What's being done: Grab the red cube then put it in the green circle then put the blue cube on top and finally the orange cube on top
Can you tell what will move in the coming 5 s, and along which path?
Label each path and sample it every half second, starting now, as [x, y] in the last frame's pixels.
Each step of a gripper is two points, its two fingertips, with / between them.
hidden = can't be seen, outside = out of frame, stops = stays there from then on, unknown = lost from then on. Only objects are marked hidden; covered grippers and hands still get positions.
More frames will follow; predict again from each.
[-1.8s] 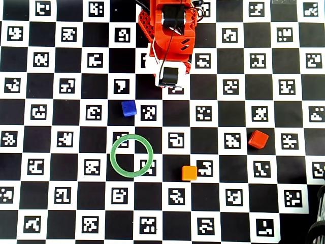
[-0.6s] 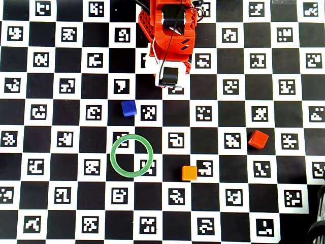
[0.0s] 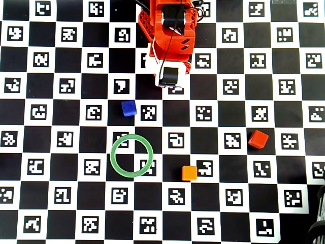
red robot gripper: [158, 81]/[162, 83] [158, 81]/[162, 83] [163, 83]/[167, 84] [176, 83]/[181, 83] [209, 85]/[214, 90] [250, 94]/[254, 111] [270, 112]/[272, 139] [267, 126]/[266, 156] [263, 130]/[260, 163] [262, 132]/[253, 165] [262, 132]/[248, 164]

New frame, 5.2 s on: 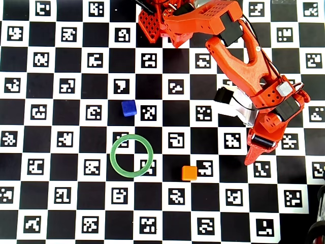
red robot gripper: [262, 132]/[247, 164] [261, 132]/[251, 156] [261, 133]/[255, 148] [237, 132]/[234, 146] [206, 132]/[207, 146] [164, 136]/[165, 150] [148, 143]/[148, 158] [136, 149]/[134, 164] [135, 149]/[133, 163] [131, 147]/[130, 162] [131, 147]/[129, 164]

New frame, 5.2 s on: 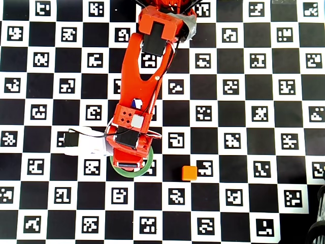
red robot gripper: [131, 147]/[129, 165] [131, 145]/[129, 166] [131, 144]/[128, 167] [127, 122]/[124, 146] [123, 101]/[120, 126] [126, 101]/[125, 128] [128, 101]/[129, 130] [128, 101]/[132, 132] [128, 101]/[134, 133] [128, 101]/[133, 126] [128, 102]/[131, 120]

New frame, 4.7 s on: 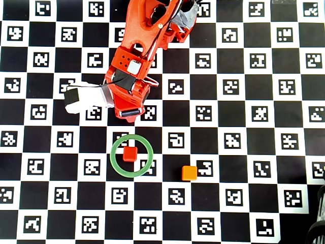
red robot gripper: [128, 101]/[132, 121] [128, 103]/[131, 119] [125, 111]/[127, 125] [129, 139]/[128, 154] [134, 151]/[132, 166] [134, 151]/[132, 166] [132, 149]/[130, 164] [129, 146]/[128, 162] [129, 146]/[128, 167] [129, 146]/[128, 173] [132, 146]/[129, 175]

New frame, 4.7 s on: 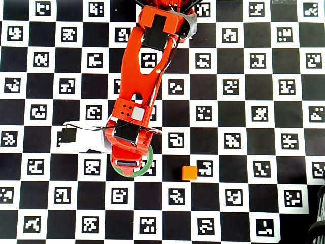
red robot gripper: [129, 146]/[127, 175] [133, 146]/[131, 175] [150, 149]/[146, 180] [180, 158]/[174, 189] [192, 163]/[188, 194] [192, 165]/[190, 198] [193, 166]/[193, 202] [192, 166]/[192, 203] [191, 166]/[191, 196] [190, 166]/[190, 182] [190, 165]/[190, 180]

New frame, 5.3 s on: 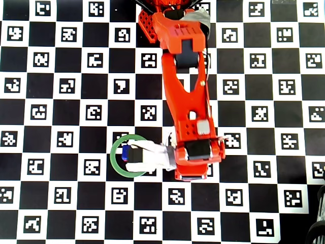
red robot gripper: [189, 165]/[189, 179] [163, 154]/[163, 169] [140, 146]/[139, 160] [130, 147]/[129, 162] [128, 152]/[127, 167] [126, 154]/[124, 169] [126, 152]/[124, 167] [126, 151]/[124, 167] [128, 148]/[126, 168] [132, 144]/[128, 179] [142, 138]/[137, 171]

